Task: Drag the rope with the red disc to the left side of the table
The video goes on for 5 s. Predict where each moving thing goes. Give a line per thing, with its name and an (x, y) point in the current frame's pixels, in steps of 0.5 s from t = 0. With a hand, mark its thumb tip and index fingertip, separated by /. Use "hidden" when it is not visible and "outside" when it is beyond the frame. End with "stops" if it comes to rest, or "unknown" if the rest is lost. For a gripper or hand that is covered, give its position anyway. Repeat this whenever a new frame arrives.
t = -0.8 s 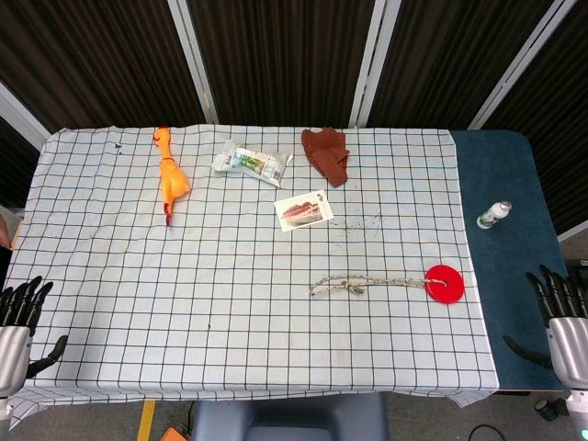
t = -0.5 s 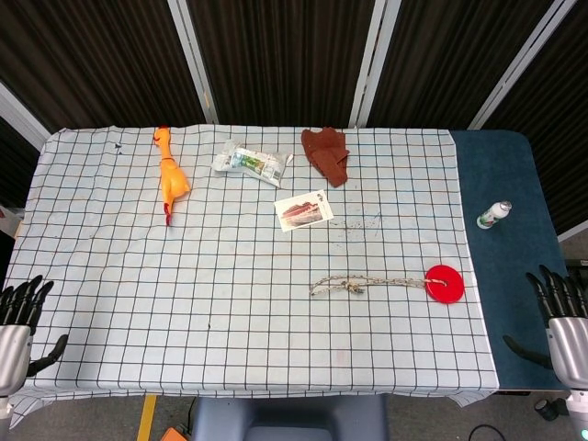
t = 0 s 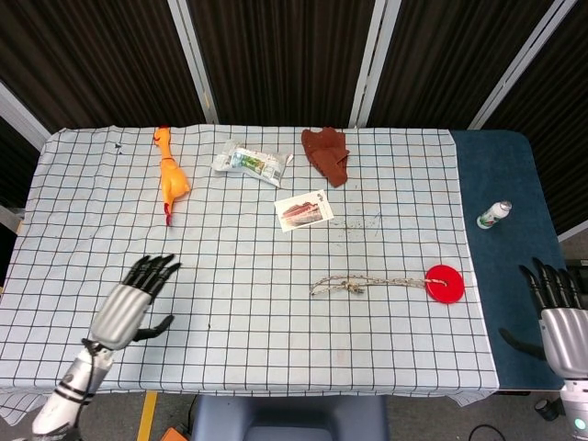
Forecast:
red disc: (445, 284) (445, 284) (445, 284) (445, 284) (445, 284) (445, 284) (435, 284) (360, 282) (238, 284) (154, 289) (130, 291)
knotted beige rope: (369, 284) (369, 284) (369, 284) (369, 284) (369, 284) (369, 284) (361, 282) (285, 277) (155, 280) (71, 281) (77, 279)
left robot hand: (172, 316)/(180, 265) (280, 325)/(306, 281) (312, 317)/(335, 274) (320, 309)/(337, 272) (322, 301)/(332, 276) (322, 291)/(324, 283) (303, 283)/(305, 276) (219, 275)/(221, 269) (83, 276)/(82, 270) outside (85, 272)/(85, 266)
right robot hand: (500, 329)/(520, 266) (514, 330)/(540, 266) (537, 334)/(573, 272) (543, 335)/(582, 274) (548, 337)/(586, 276) (552, 339)/(586, 278) (544, 335)/(581, 274) (528, 331)/(560, 270) (515, 330)/(542, 268) (510, 330)/(536, 268) (510, 329)/(535, 268)

